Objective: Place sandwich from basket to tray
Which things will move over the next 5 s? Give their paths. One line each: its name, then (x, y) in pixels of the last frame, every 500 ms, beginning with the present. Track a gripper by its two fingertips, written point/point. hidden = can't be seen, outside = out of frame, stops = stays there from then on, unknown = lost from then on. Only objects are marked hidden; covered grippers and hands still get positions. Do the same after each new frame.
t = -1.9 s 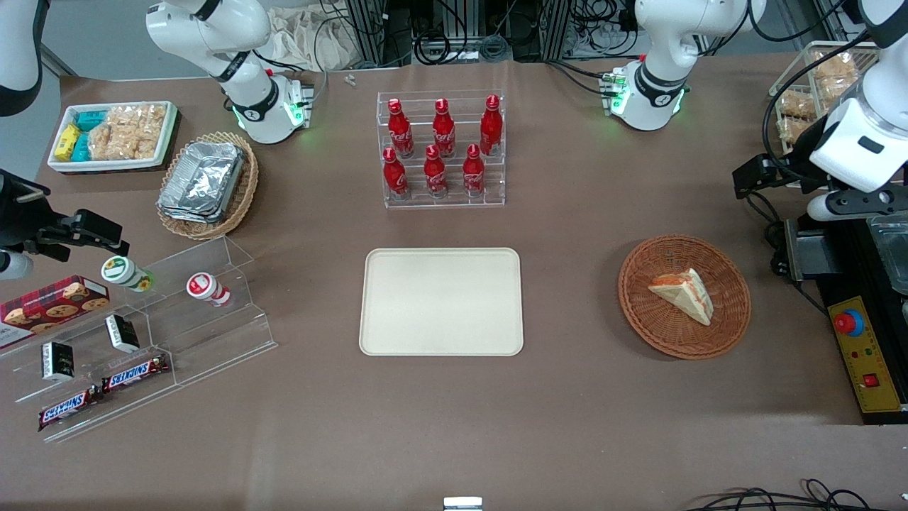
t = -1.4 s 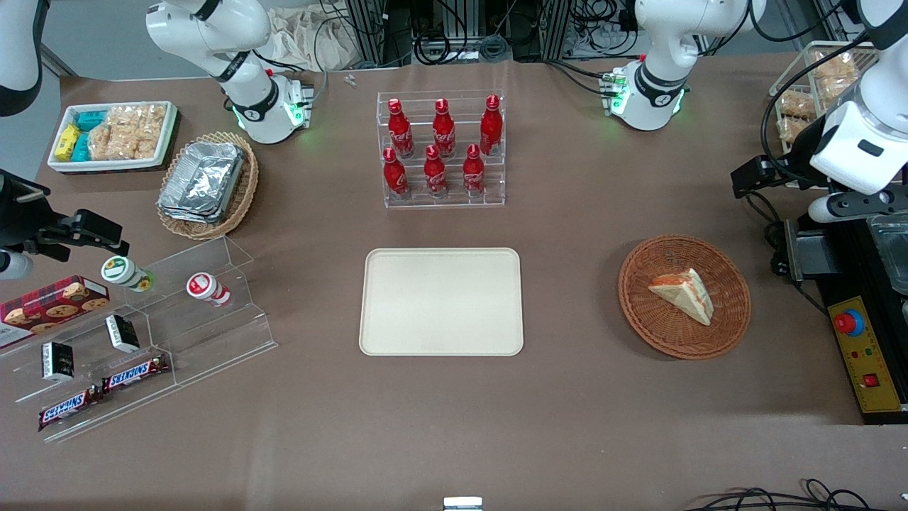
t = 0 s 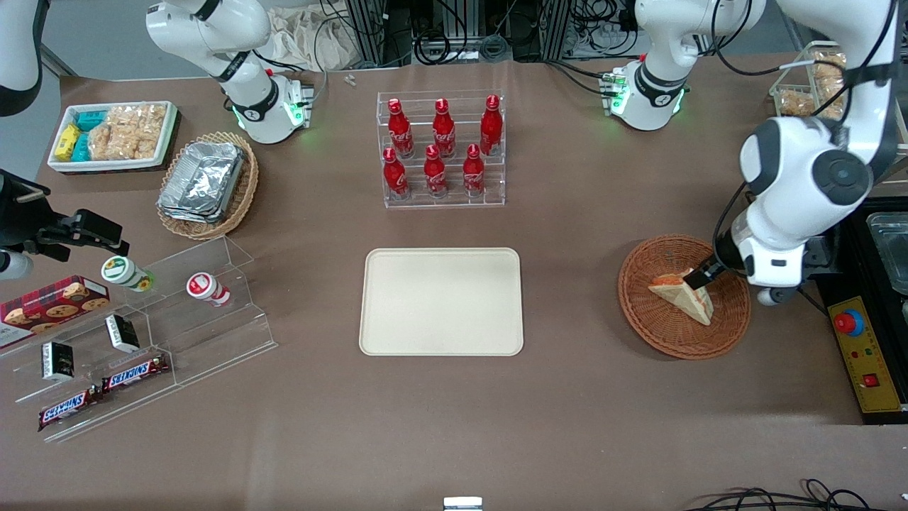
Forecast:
triangular sandwich: (685, 294) (685, 294) (685, 294) (685, 295) (684, 296) (689, 293) (686, 289) (628, 279) (564, 275) (533, 288) (502, 301)
gripper: (695, 286)/(723, 258) (680, 300)/(706, 274) (676, 307)/(701, 281) (677, 307)/(699, 283) (682, 301)/(691, 291) (693, 299)/(698, 293) (685, 288)/(692, 284) (630, 269)/(639, 267) (538, 251)/(548, 251) (491, 283)/(499, 282) (492, 293)/(501, 293)

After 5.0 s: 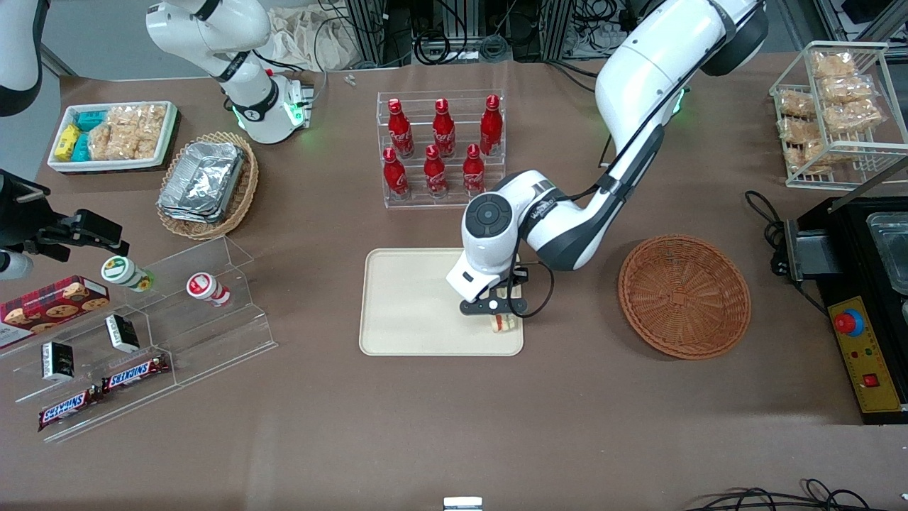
gripper: (492, 293)/(501, 293) (496, 291)/(504, 291) (496, 290)/(503, 290) (489, 291)/(513, 291) (482, 289)/(520, 290) (477, 298)/(516, 295) (513, 295)/(560, 285) (610, 248)/(665, 239) (688, 218)/(745, 207) (731, 185)/(789, 175) (767, 175)/(827, 168)

